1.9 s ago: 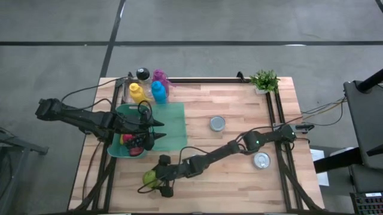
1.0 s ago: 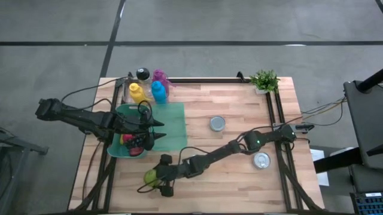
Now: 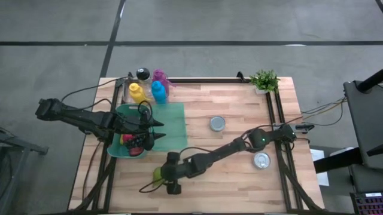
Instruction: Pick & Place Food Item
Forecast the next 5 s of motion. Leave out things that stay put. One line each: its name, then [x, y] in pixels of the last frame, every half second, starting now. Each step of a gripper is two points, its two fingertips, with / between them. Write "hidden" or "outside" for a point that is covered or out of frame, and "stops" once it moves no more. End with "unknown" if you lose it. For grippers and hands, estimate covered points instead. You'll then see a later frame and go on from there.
robot's right gripper: [163, 183]/[163, 166] [166, 181]/[167, 163] [160, 195]/[156, 175] [174, 188]/[169, 168] [200, 173]/[195, 154] [219, 159]/[214, 140] [226, 157]/[221, 137] [223, 158]/[218, 139] [218, 159]/[214, 139] stops

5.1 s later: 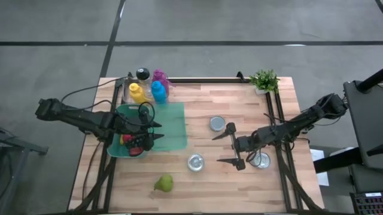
robot's left gripper: [162, 126]/[164, 135] [163, 131]/[164, 140] [161, 138]/[161, 148] [157, 144]/[157, 155] [152, 150]/[154, 160] [147, 167]/[149, 178] [146, 175]/[148, 186] [148, 181]/[150, 192] [152, 185]/[155, 196] [156, 181]/[159, 192] [157, 179]/[159, 190]

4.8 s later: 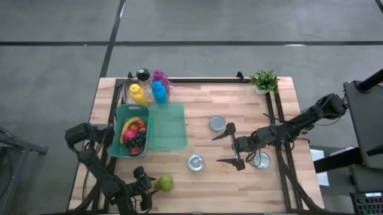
green pear: [165, 183] [165, 182] [166, 182] [166, 182] [167, 182] [166, 181] [160, 169] [146, 151] [138, 141] [131, 134] [129, 131]
robot's left gripper: [156, 180]/[159, 190] [158, 179]/[160, 190] [160, 179]/[161, 189] [160, 181]/[161, 188] [160, 181]/[161, 189] [160, 181]/[162, 189] [155, 168]/[157, 176] [139, 151]/[142, 157] [126, 140]/[130, 145] [122, 136]/[127, 141] [121, 135]/[126, 139]

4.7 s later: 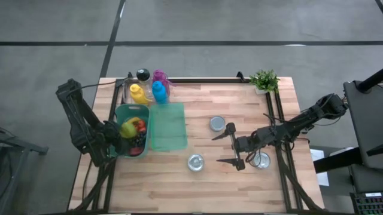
green pear: [128, 130] [129, 131] [130, 132] [135, 125] stops
robot's left gripper: [121, 135]/[126, 139] [122, 137]/[127, 140] [123, 138]/[129, 141] [123, 139]/[130, 143] [126, 140]/[132, 145] [144, 136]/[147, 145] [163, 132]/[164, 142] [180, 117]/[181, 127] [183, 121]/[182, 129] [158, 121]/[158, 121] [144, 122]/[144, 122]

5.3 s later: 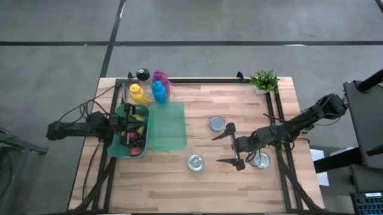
robot's left gripper: [146, 123]/[146, 124] [149, 126]/[149, 126] [151, 129]/[151, 129] stops
robot's right gripper: [216, 161]/[212, 141] [216, 161]/[212, 141] [216, 161]/[212, 141] [216, 161]/[212, 141] [215, 158]/[212, 138] [215, 158]/[211, 137] [210, 156]/[207, 135] [196, 159]/[196, 140] [191, 164]/[195, 147] [193, 165]/[203, 151] [199, 168]/[210, 156]

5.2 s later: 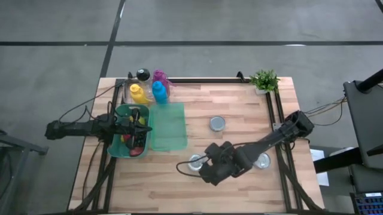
robot's left gripper: [152, 130]/[152, 130] [152, 130]/[152, 130] [152, 130]/[152, 130] [152, 130]/[152, 130] [152, 130]/[152, 130] [149, 132]/[149, 132] [160, 147]/[160, 147] [175, 163]/[175, 164] [189, 169]/[189, 169] [192, 168]/[192, 168] [191, 165]/[191, 165]
robot's right gripper: [203, 163]/[211, 154] [206, 154]/[211, 149] [209, 166]/[210, 160] [214, 165]/[214, 158] [211, 159]/[211, 153] [210, 157]/[211, 151] [212, 154]/[212, 148] [212, 156]/[212, 150] [212, 162]/[212, 155] [214, 162]/[215, 156] [211, 162]/[212, 156]

